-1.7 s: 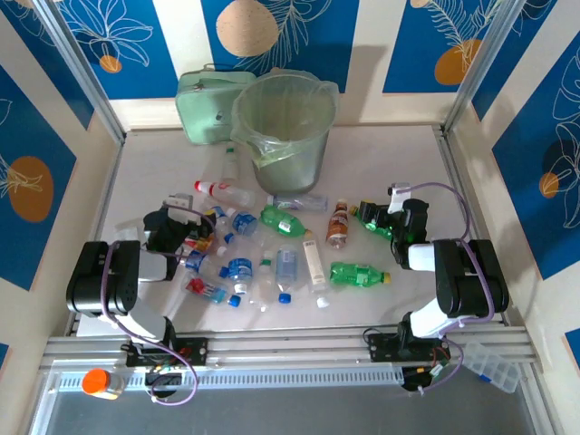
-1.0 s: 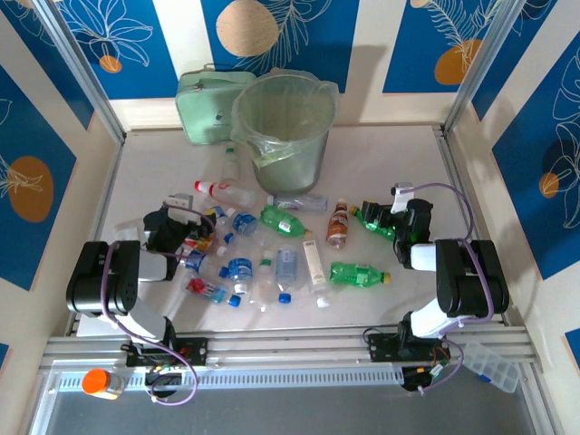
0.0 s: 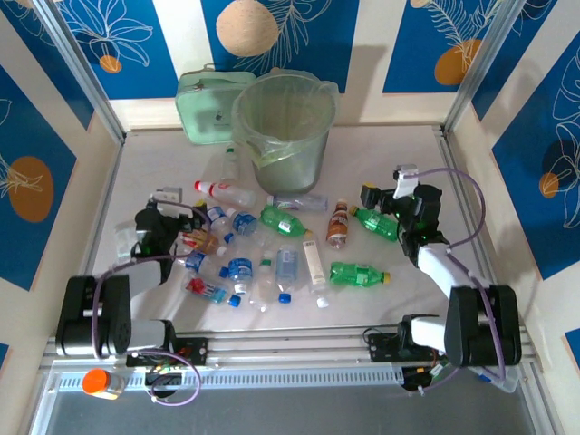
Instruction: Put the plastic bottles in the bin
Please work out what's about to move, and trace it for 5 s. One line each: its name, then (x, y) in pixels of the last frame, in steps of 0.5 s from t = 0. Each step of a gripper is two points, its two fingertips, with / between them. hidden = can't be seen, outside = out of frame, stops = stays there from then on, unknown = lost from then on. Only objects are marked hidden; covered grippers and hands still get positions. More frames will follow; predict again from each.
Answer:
clear bottle with white label: (315, 271) (315, 271) (315, 271) (315, 271) (315, 271) (315, 272) (315, 267) (314, 249) (309, 196) (302, 154) (294, 113)
robot's left gripper: (169, 198)/(200, 201) (193, 177)/(225, 182) (203, 207)/(229, 198) (194, 207)/(225, 202) (188, 208)/(220, 204) (188, 210)/(221, 207) (188, 210)/(221, 207) (186, 210)/(219, 207) (179, 203)/(213, 203) stops
robot's right gripper: (367, 185)/(397, 181) (315, 213)/(343, 183) (353, 214)/(386, 214) (316, 273)/(341, 263) (307, 272)/(332, 261) (303, 274)/(327, 264) (308, 275)/(325, 268) (308, 260)/(324, 255) (308, 188)/(323, 182) (294, 74)/(309, 71) (287, 103)/(303, 101)

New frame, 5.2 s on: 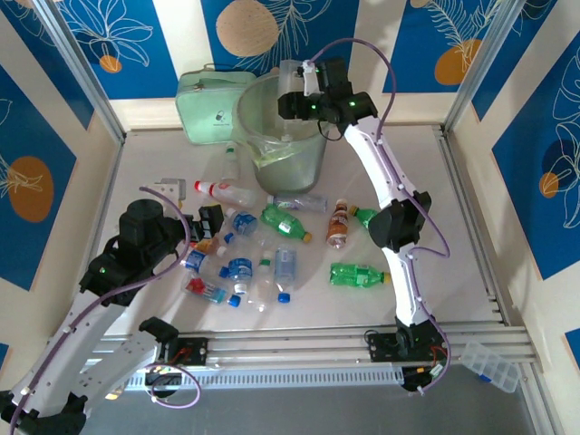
green bottle with yellow cap: (358, 275) (358, 275) (358, 275) (358, 275) (358, 275) (358, 275) (355, 271) (352, 267) (352, 271) (352, 275) (350, 254)
robot's left gripper: (183, 203)/(217, 205) (181, 203)/(216, 205) (181, 202)/(216, 204) (188, 205)/(221, 208) (198, 214)/(228, 212) (200, 217)/(229, 216) (201, 219)/(230, 218) (202, 219)/(230, 218) (206, 221)/(234, 220) (208, 222)/(236, 221) (240, 247)/(265, 252)
robot's right gripper: (282, 107)/(301, 105) (280, 110)/(300, 108) (283, 112)/(303, 106) (319, 206)/(340, 203) (363, 255)/(378, 272) (354, 258)/(369, 289) (355, 264)/(366, 284) (349, 259)/(365, 274) (349, 263)/(367, 281) (353, 263)/(366, 283) (356, 257)/(368, 273)

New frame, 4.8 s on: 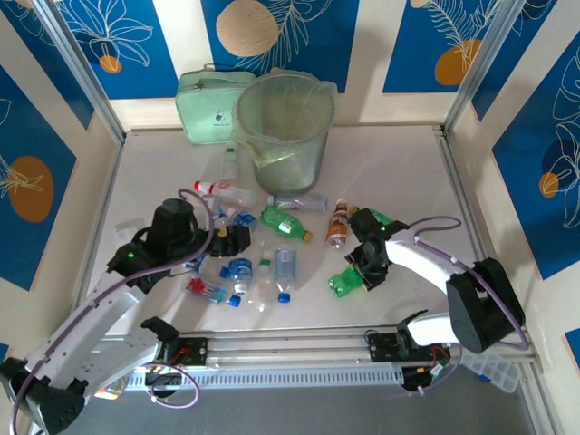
green bottle with yellow cap: (353, 276) (345, 221) (330, 148) (309, 105) (288, 128) (276, 146) (279, 152) stops
robot's left gripper: (225, 233)/(250, 234) (240, 244)/(267, 253) (214, 206)/(247, 221) (209, 207)/(244, 223) (203, 205)/(238, 220) (201, 205)/(236, 218) (224, 219)/(253, 228) (246, 249)/(271, 253) (272, 256)/(297, 262) (273, 262)/(296, 266) (278, 262)/(296, 267)
robot's right gripper: (356, 267)/(367, 282) (347, 225)/(362, 236) (321, 130)/(338, 136) (301, 73)/(317, 80) (283, 97)/(300, 103) (284, 96)/(303, 101) (299, 146)/(322, 143) (347, 238)/(369, 238) (361, 241)/(383, 243) (368, 241)/(390, 244) (375, 239)/(397, 243)

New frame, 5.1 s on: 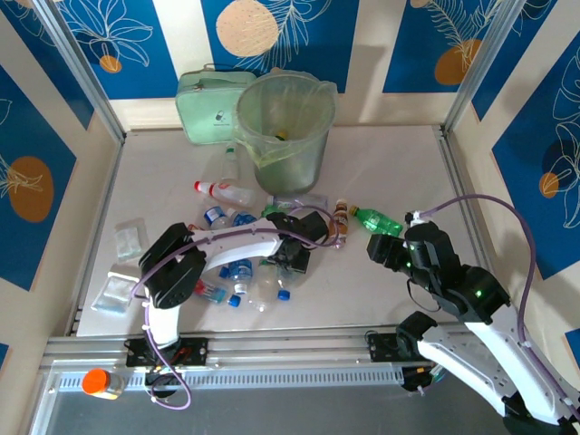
clear bottle with blue cap and pale blue label: (288, 269) (296, 268) (298, 253) (303, 183) (306, 132) hidden hidden hidden hidden hidden hidden
robot's left gripper: (280, 261)/(298, 266) (287, 265)/(305, 272) (294, 254)/(309, 260) (307, 214)/(321, 225) (296, 99)/(313, 106) (282, 94)/(297, 95) (282, 112)/(307, 115) (278, 95)/(303, 99) (272, 133)/(298, 141) (237, 208)/(261, 216) (226, 215)/(251, 225)
robot's right gripper: (375, 239)/(397, 244) (374, 240)/(396, 244) (374, 237)/(397, 241) (367, 235)/(389, 235) (366, 233)/(389, 234) (363, 232)/(386, 232) (365, 230)/(389, 231) (367, 226)/(391, 226) (366, 236)/(387, 235) (351, 241)/(372, 241) (339, 226)/(363, 227)

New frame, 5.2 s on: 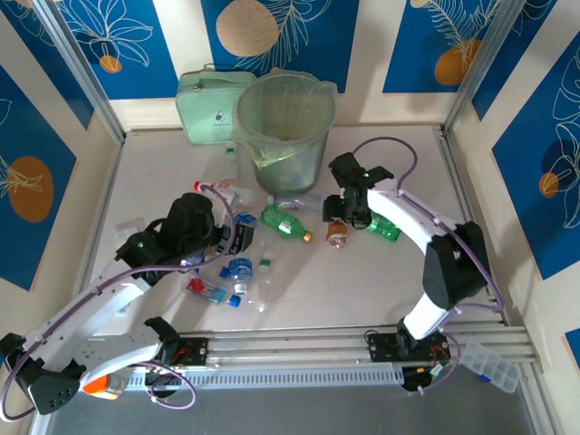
bottle with brown label: (338, 225) (340, 224) (339, 213) (329, 161) (319, 108) (305, 71) (286, 98) (285, 137) (285, 147) stops
robot's left gripper: (226, 218)/(250, 229) (223, 215)/(247, 226) (222, 215)/(247, 226) (219, 214)/(244, 225) (219, 213)/(244, 224) (221, 213)/(246, 224) (220, 213)/(245, 224) (219, 212)/(243, 222) (220, 213)/(243, 222) (226, 219)/(247, 227) (246, 261)/(267, 264)
robot's right gripper: (333, 218)/(357, 219) (331, 228)/(351, 230) (334, 224)/(350, 225) (326, 219)/(343, 216) (312, 141)/(330, 136) (294, 74)/(311, 70) (273, 101)/(290, 95) (270, 111)/(293, 102) (266, 74)/(291, 62) (287, 148)/(307, 137) (331, 216)/(353, 210)

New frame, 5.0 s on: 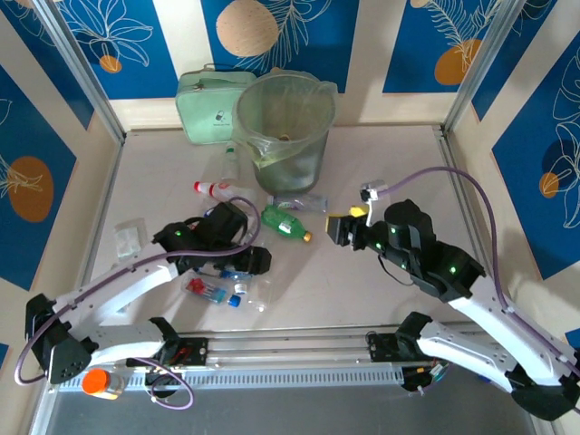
clear bottle with green neck band: (262, 283) (262, 283) (262, 283) (262, 283) (265, 276) (278, 228) (288, 136) (293, 91) (292, 108) hidden hidden
robot's left gripper: (245, 261)/(266, 264) (250, 285)/(274, 288) (249, 289)/(273, 293) (251, 293)/(271, 296) (255, 286)/(272, 290) (272, 246)/(287, 255) (282, 143)/(300, 151) (289, 99)/(306, 101) (289, 120)/(305, 119) (287, 126)/(309, 124) (280, 100)/(303, 98)
robot's right gripper: (330, 216)/(352, 209) (358, 221)/(381, 221) (363, 228)/(385, 228) (360, 232)/(382, 231) (362, 233)/(384, 232) (363, 234)/(384, 230) (357, 233)/(378, 228) (349, 227)/(370, 222) (344, 225)/(366, 221) (347, 219)/(369, 214) (354, 210)/(377, 205)

